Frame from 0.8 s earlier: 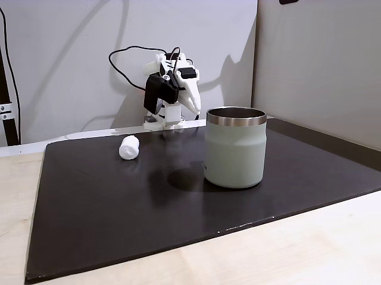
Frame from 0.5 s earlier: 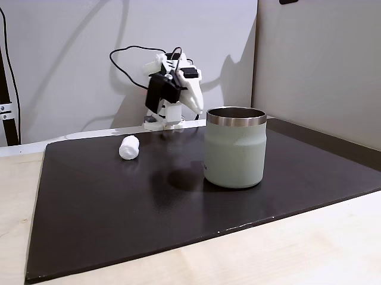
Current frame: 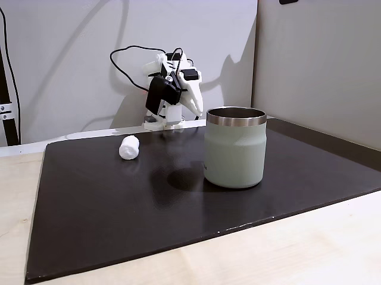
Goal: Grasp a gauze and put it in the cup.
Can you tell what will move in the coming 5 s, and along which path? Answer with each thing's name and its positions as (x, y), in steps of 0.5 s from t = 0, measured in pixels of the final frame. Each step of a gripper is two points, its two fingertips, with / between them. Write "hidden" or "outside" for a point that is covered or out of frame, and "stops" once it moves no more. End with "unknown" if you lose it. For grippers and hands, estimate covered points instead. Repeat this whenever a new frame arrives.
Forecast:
white robot gripper: (201, 113)/(199, 116) (195, 85)/(194, 89) (183, 58)/(182, 63) (153, 49)/(163, 60) (130, 57)/(158, 73) (116, 83)/(149, 94) (106, 117)/(138, 119) (107, 138)/(139, 139) (110, 147)/(141, 146) (114, 154)/(142, 153) (122, 149)/(142, 147)

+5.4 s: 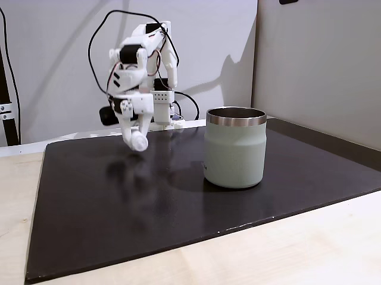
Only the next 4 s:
white gauze roll: (136, 140) (136, 103) (152, 79) (174, 62) (209, 61) (243, 71) (243, 83) (241, 91) (240, 97)
white robot gripper: (129, 143)/(142, 141) (128, 103)/(143, 102) (145, 80)/(159, 79) (169, 62)/(181, 62) (206, 60)/(215, 60) (244, 76)/(246, 73) (245, 90)/(245, 86) (242, 99)/(243, 94) (240, 104)/(242, 99)

